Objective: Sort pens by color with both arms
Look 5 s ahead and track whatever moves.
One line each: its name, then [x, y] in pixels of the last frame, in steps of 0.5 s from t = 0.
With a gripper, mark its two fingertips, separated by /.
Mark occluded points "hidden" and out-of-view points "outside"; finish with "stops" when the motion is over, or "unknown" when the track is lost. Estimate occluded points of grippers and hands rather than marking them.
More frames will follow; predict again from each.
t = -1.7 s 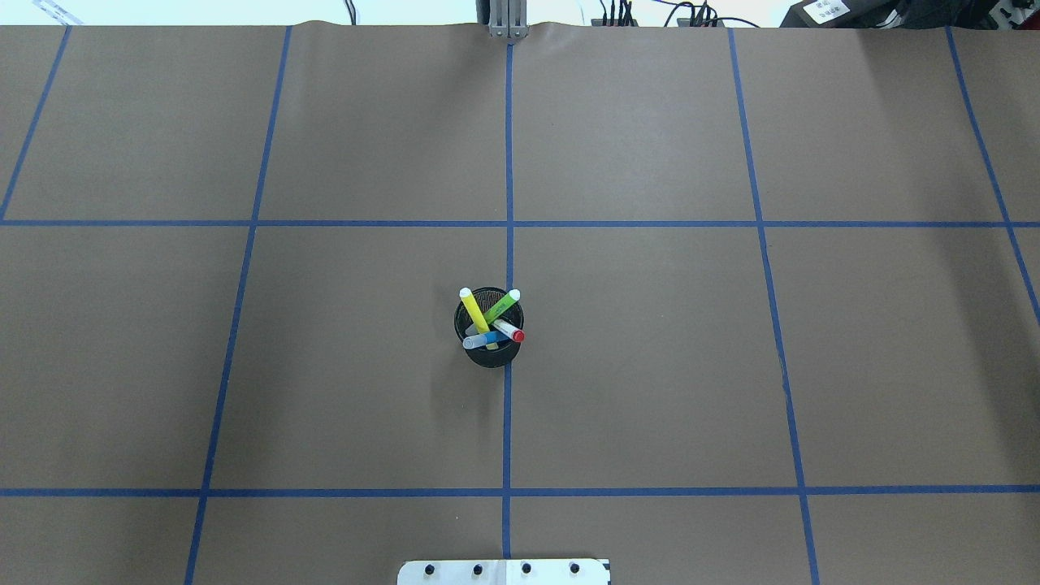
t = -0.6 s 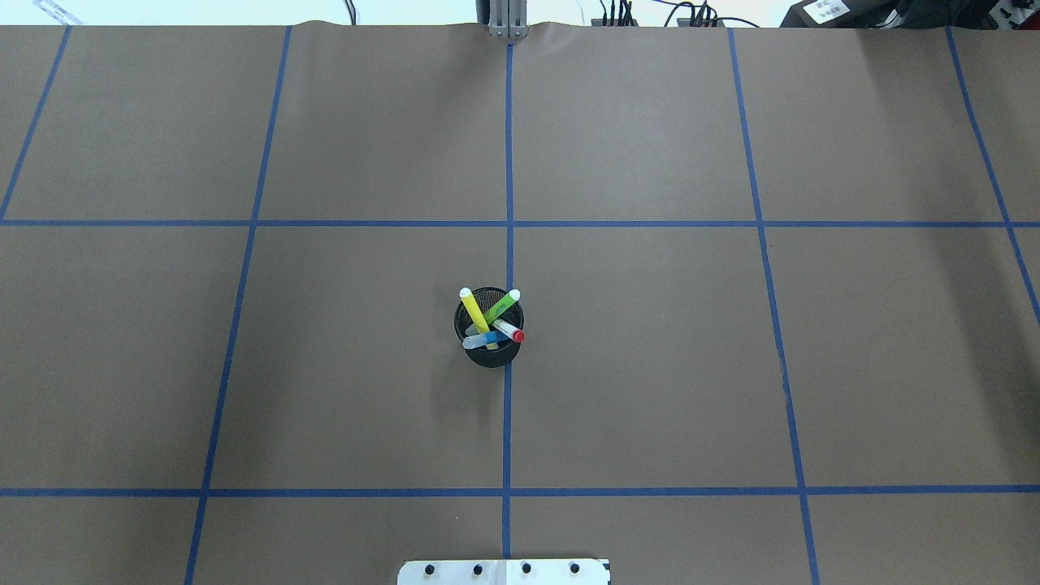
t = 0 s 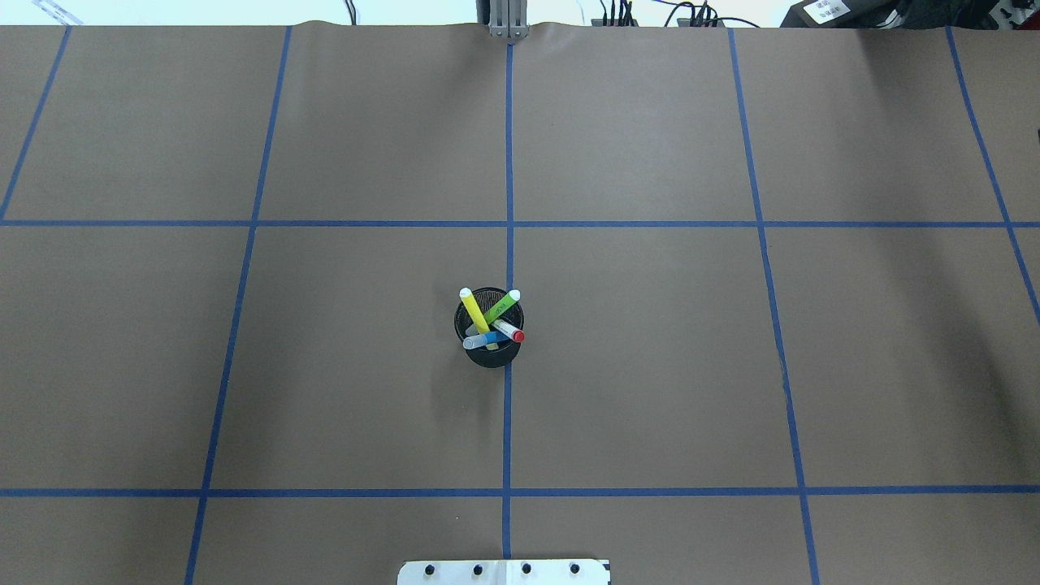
robot's right gripper: [999, 140]/outside [846, 144]/[908, 165] [716, 149]/[783, 177] [617, 175]/[681, 216] [581, 210]/[640, 261] [519, 219]/[575, 273] [450, 229]/[504, 278] [420, 292]/[474, 337] [437, 313]/[489, 356] [447, 320]/[492, 357] [455, 332]/[497, 367]

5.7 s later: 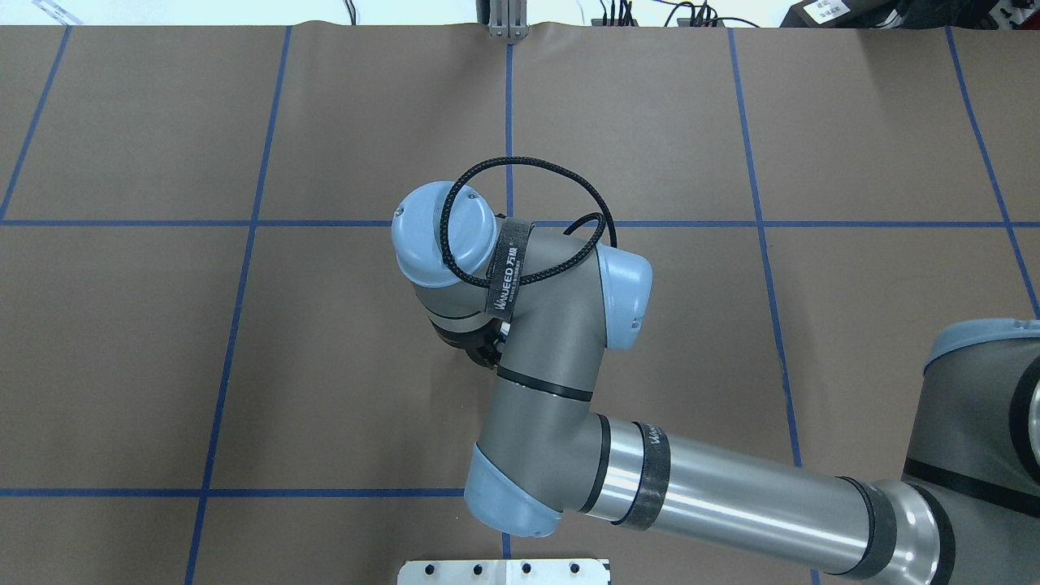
robot's left gripper: outside outside outside outside outside outside outside outside [45, 149]/[109, 145] [204, 181]/[272, 164] [301, 217]/[372, 195]
robot's right gripper: [459, 333]/[493, 360] [457, 335]/[486, 359] [460, 339]/[482, 356] [464, 341]/[479, 353] [465, 344]/[475, 352] [462, 344]/[472, 353] [473, 332]/[484, 341] [493, 286]/[505, 296] [559, 256]/[572, 262] [565, 245]/[578, 249] [569, 238]/[580, 240]

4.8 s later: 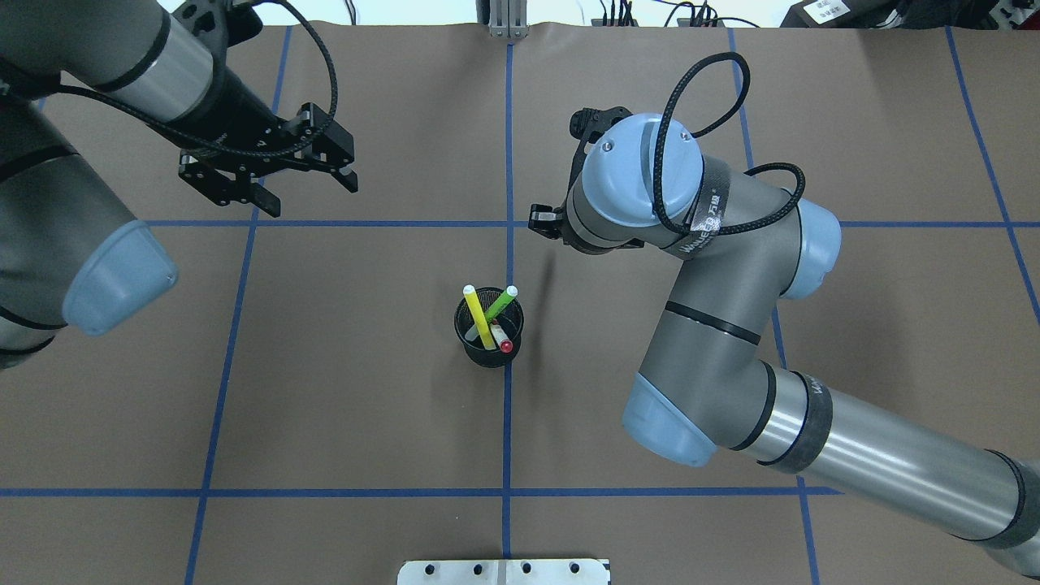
robot's left gripper: [279, 207]/[350, 185] [326, 233]/[398, 213] [353, 250]/[424, 230] [360, 262]/[432, 238] [365, 273]/[438, 246] [417, 284]/[484, 257] [451, 300]/[514, 277] [464, 328]/[522, 309] [470, 342]/[522, 327] [480, 347]/[517, 337] [483, 355]/[517, 347]
robot's right gripper: [568, 239]/[580, 241] [564, 248]/[576, 250] [563, 265]/[577, 266] [546, 268]/[601, 267] [568, 259]/[631, 253] [624, 242]/[690, 227] [637, 239]/[703, 222] stops

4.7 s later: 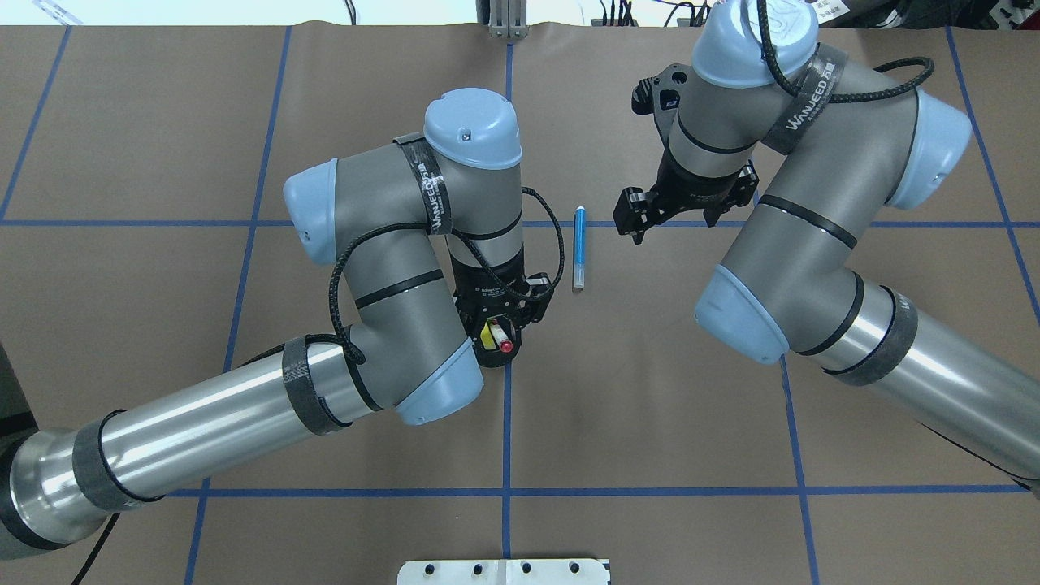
red and white marker: [497, 335] [497, 335] [496, 335] [497, 335] [499, 334] [499, 334] [497, 334] [497, 266] [497, 198] [507, 189] [520, 199]
robot's left gripper: [481, 351]/[517, 342] [485, 359]/[519, 351] [491, 361]/[515, 356] [494, 361]/[512, 357] [499, 361]/[511, 358] [500, 367]/[514, 364] [497, 371]/[512, 368] [486, 282]/[500, 281] [490, 206]/[502, 205] [515, 201]/[527, 200] [525, 210]/[540, 210]
robot's right gripper: [637, 238]/[704, 222] [637, 238]/[704, 222] [638, 239]/[704, 223] [638, 239]/[704, 223] [639, 239]/[705, 223] [639, 239]/[705, 222] [639, 239]/[705, 223] [636, 239]/[702, 224] [632, 239]/[699, 225] [629, 238]/[697, 224] [619, 227]/[686, 220]

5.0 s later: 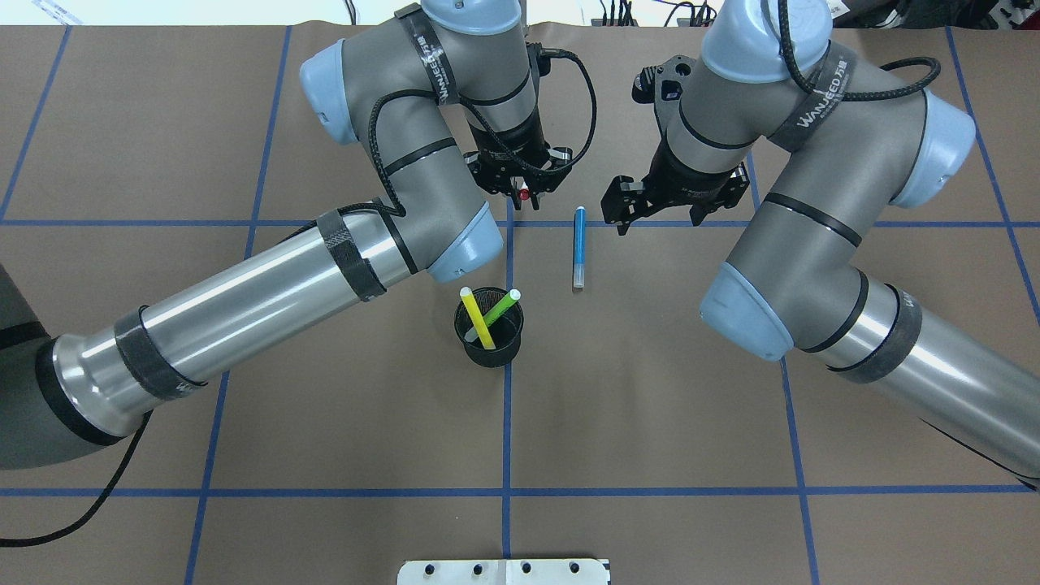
red and white marker: [520, 197] [526, 238] [528, 255] [528, 255] [528, 255] [528, 255] hidden hidden hidden hidden hidden
robot's left gripper: [524, 209]/[539, 209] [532, 224]/[551, 224] [487, 182]/[507, 182] [382, 192]/[403, 195] [309, 191]/[329, 196] [272, 179]/[292, 185] [258, 175]/[278, 181] stops
robot's right gripper: [619, 227]/[686, 220] [615, 224]/[681, 219] [595, 221]/[662, 218] [542, 214]/[608, 226] [516, 212]/[572, 248] [516, 216]/[562, 262] [496, 266]/[540, 312] [489, 275]/[527, 319] [491, 278]/[521, 316] [497, 280]/[520, 311] [511, 276]/[531, 302]

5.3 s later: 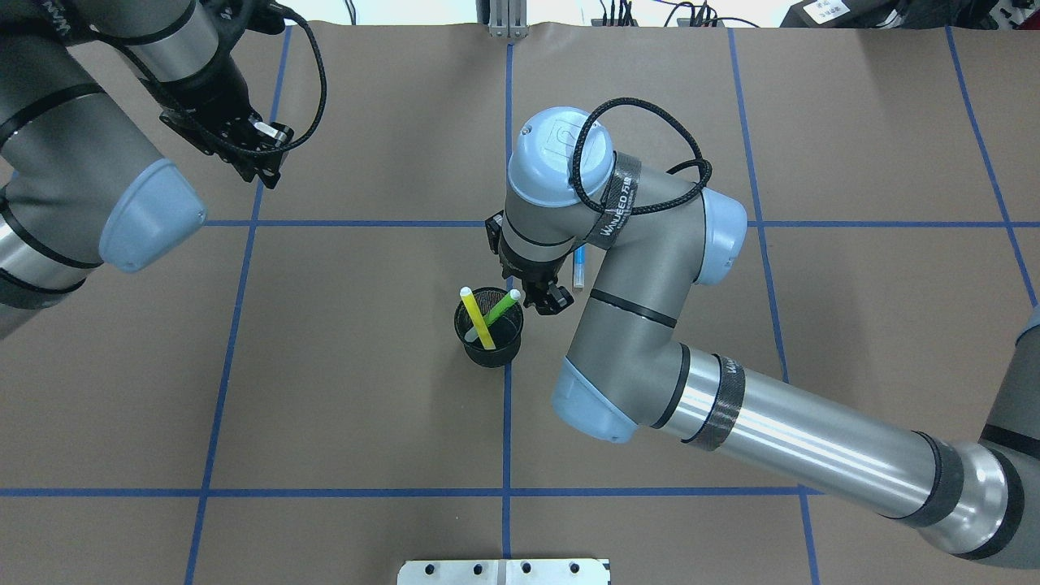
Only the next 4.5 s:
green highlighter: [492, 315] [492, 315] [492, 315] [492, 317] [490, 317] [496, 303] [506, 284] [515, 262] [518, 232] [516, 214]
robot's right gripper: [510, 276]/[530, 302] [506, 279]/[526, 306] [507, 284]/[524, 306] [510, 290]/[519, 301] [508, 292]/[515, 302] [513, 290]/[521, 301] [529, 257]/[538, 267] [534, 223]/[543, 234] [539, 203]/[550, 212] [518, 180]/[530, 186]

